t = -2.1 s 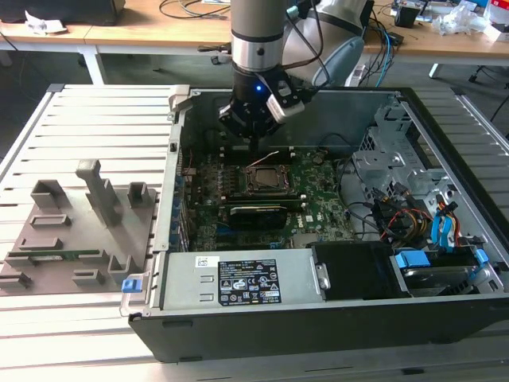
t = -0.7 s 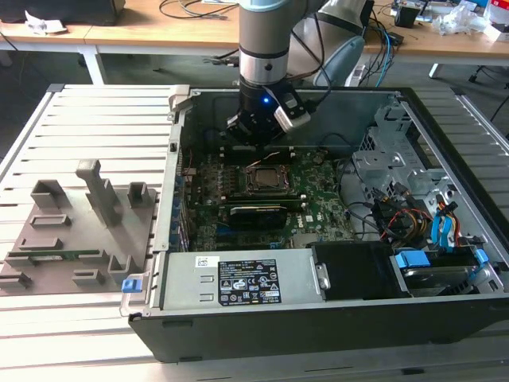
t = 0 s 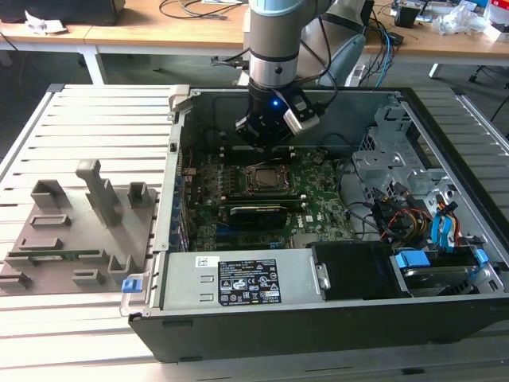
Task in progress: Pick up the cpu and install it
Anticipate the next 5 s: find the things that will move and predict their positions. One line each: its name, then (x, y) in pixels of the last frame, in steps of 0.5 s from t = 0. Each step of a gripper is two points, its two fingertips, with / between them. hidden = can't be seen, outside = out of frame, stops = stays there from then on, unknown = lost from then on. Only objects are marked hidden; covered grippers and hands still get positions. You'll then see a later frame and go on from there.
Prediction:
gripper: (265, 164)/(265, 164) (269, 165)/(269, 165) (272, 166)/(272, 166) (273, 168)/(273, 168) (273, 169)/(273, 169) (274, 169)/(273, 169) (274, 166)/(274, 166) (276, 174)/(275, 174) (278, 185)/(277, 185) (280, 173)/(280, 173) (280, 173)/(280, 173)

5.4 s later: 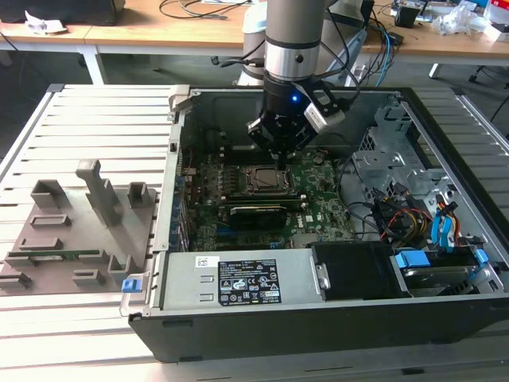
gripper: (280, 173)/(280, 173) (280, 173)/(280, 173) (282, 186)/(281, 186) (275, 188)/(275, 188) (257, 189)/(257, 189) (248, 195)/(248, 195) (245, 197)/(244, 197) stops

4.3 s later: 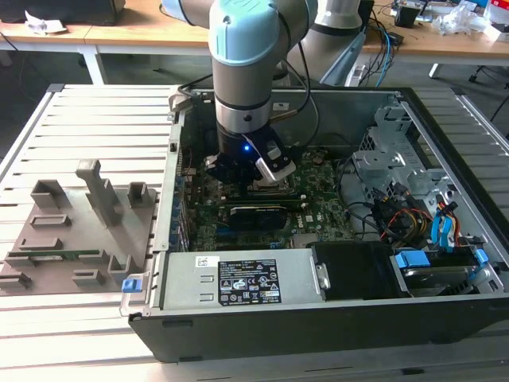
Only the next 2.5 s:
gripper: (242, 196)/(242, 196) (242, 195)/(242, 195) (242, 196)/(242, 196) (246, 193)/(246, 193) (262, 190)/(261, 190) (267, 184)/(267, 184)

